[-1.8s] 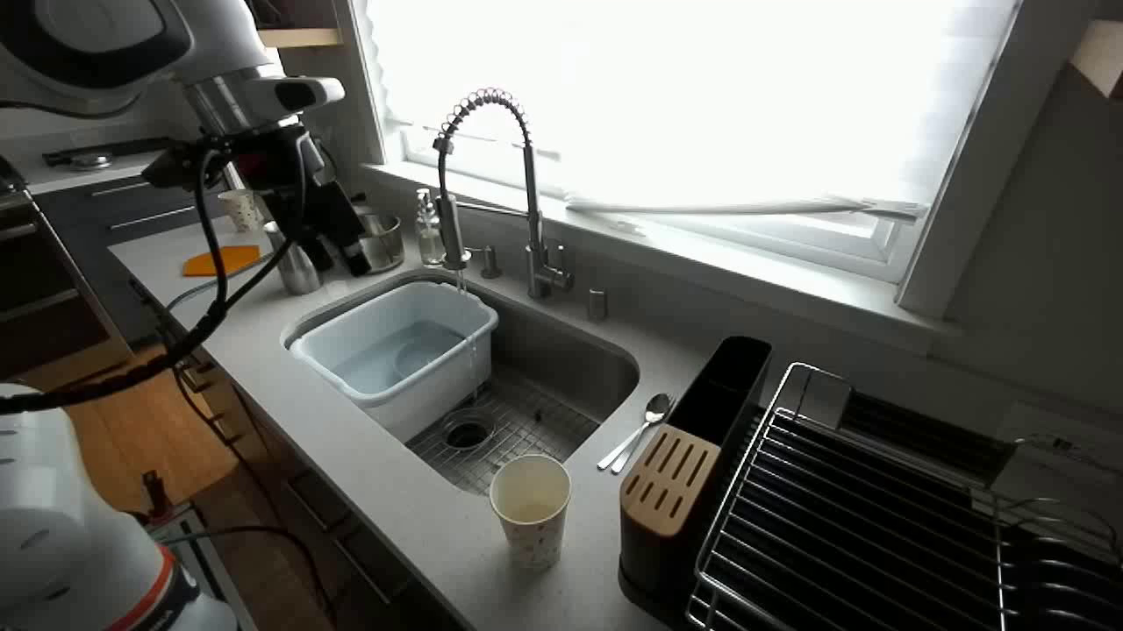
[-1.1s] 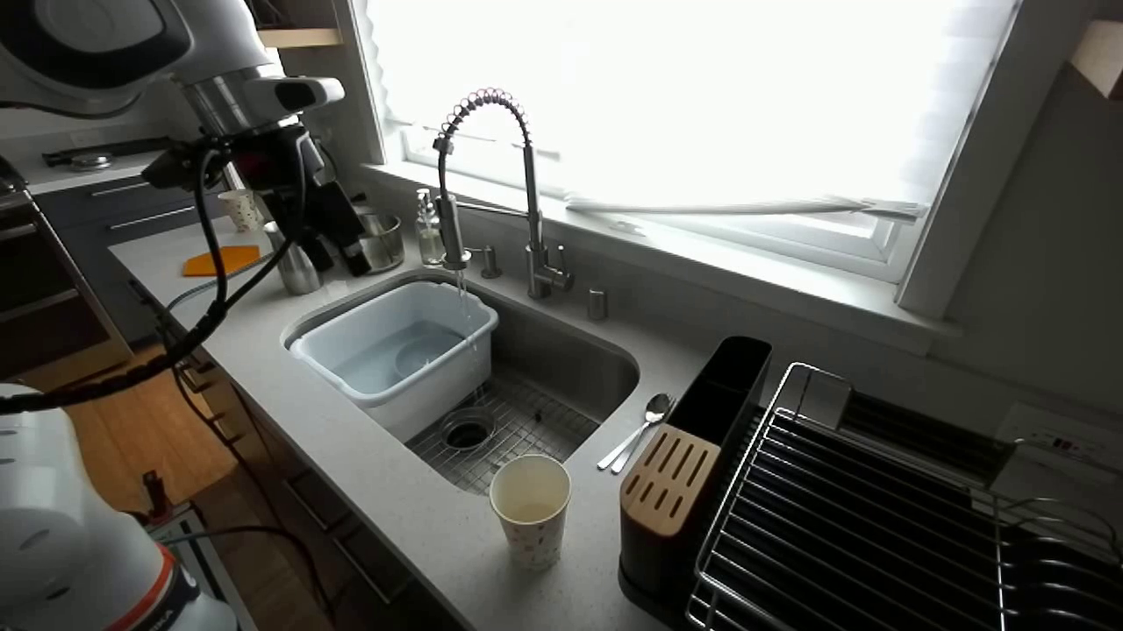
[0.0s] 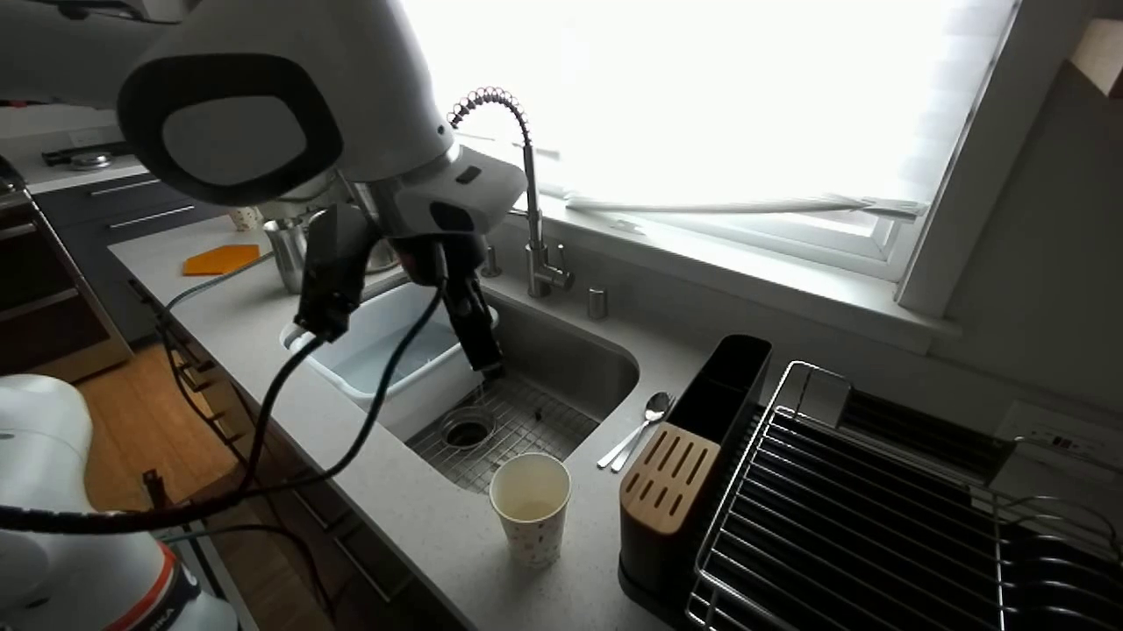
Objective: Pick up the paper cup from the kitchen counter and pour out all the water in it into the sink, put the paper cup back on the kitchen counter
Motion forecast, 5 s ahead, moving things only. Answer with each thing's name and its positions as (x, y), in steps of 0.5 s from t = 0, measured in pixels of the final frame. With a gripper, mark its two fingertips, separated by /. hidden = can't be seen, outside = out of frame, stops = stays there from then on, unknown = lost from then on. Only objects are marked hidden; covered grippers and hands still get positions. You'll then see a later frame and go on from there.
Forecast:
patterned paper cup: (530, 510) (530, 510) (530, 510) (530, 510) (531, 501) (532, 478) (528, 432) (495, 341) (495, 335) (518, 293) (544, 244)
gripper: (497, 377)/(480, 326) (530, 471)/(518, 402) (531, 556)/(522, 474) (536, 570)/(529, 491) (537, 559)/(533, 523) (538, 531)/(537, 528) (535, 430)/(534, 428) (500, 319)/(498, 319) (499, 320)/(498, 319) (525, 281)/(524, 282) (539, 217)/(537, 218)

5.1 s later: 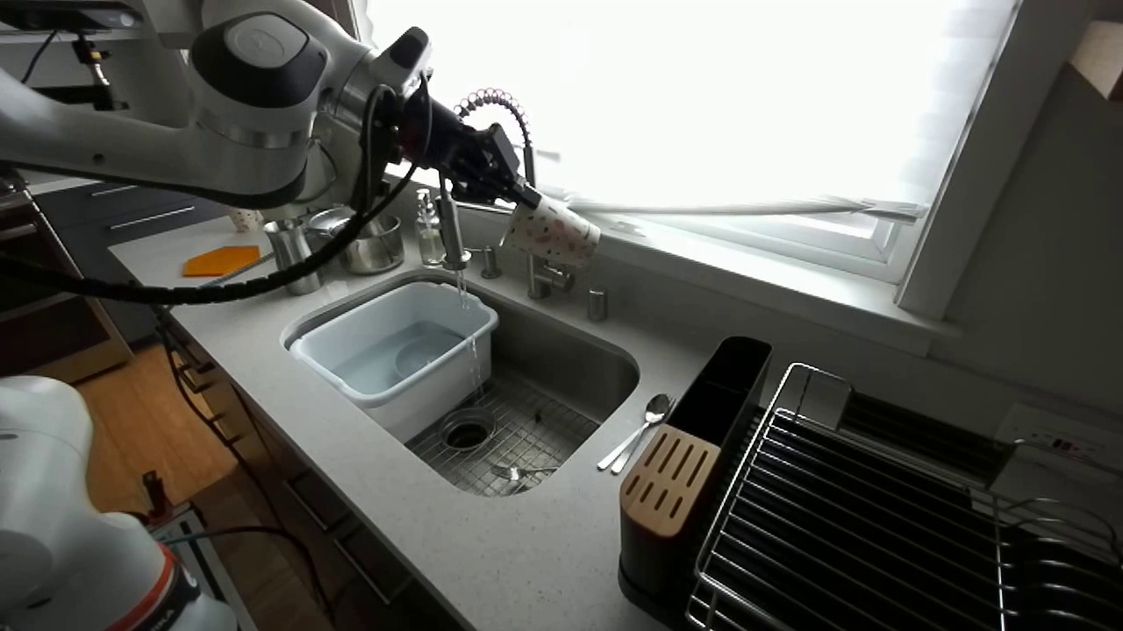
patterned paper cup: (551, 231) (555, 210) (555, 174) (554, 134) (553, 96) (561, 122) (561, 187) (548, 263) (519, 359) (472, 445) (485, 467)
gripper: (538, 205)/(537, 206) (536, 180)/(536, 181) (530, 149)/(530, 151) (520, 106)/(520, 108) (514, 74)/(515, 77) (524, 101)/(524, 103) (535, 165)/(535, 167) (528, 237)/(527, 238) (512, 338)/(512, 338) (473, 435)/(473, 434) (490, 464)/(489, 462)

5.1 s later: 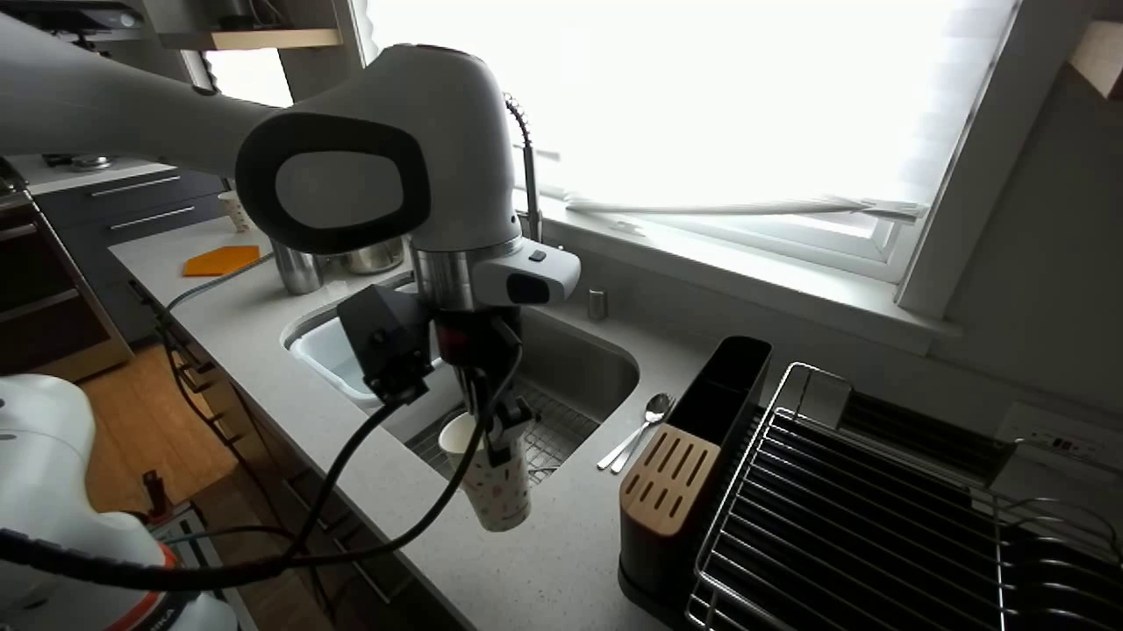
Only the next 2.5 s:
patterned paper cup: (488, 470) (514, 473) (516, 487) stops
gripper: (499, 464)/(498, 462) (527, 482)/(525, 480) (522, 498)/(521, 496) (532, 509)/(526, 488) (560, 490)/(542, 430) (545, 399)/(523, 347)

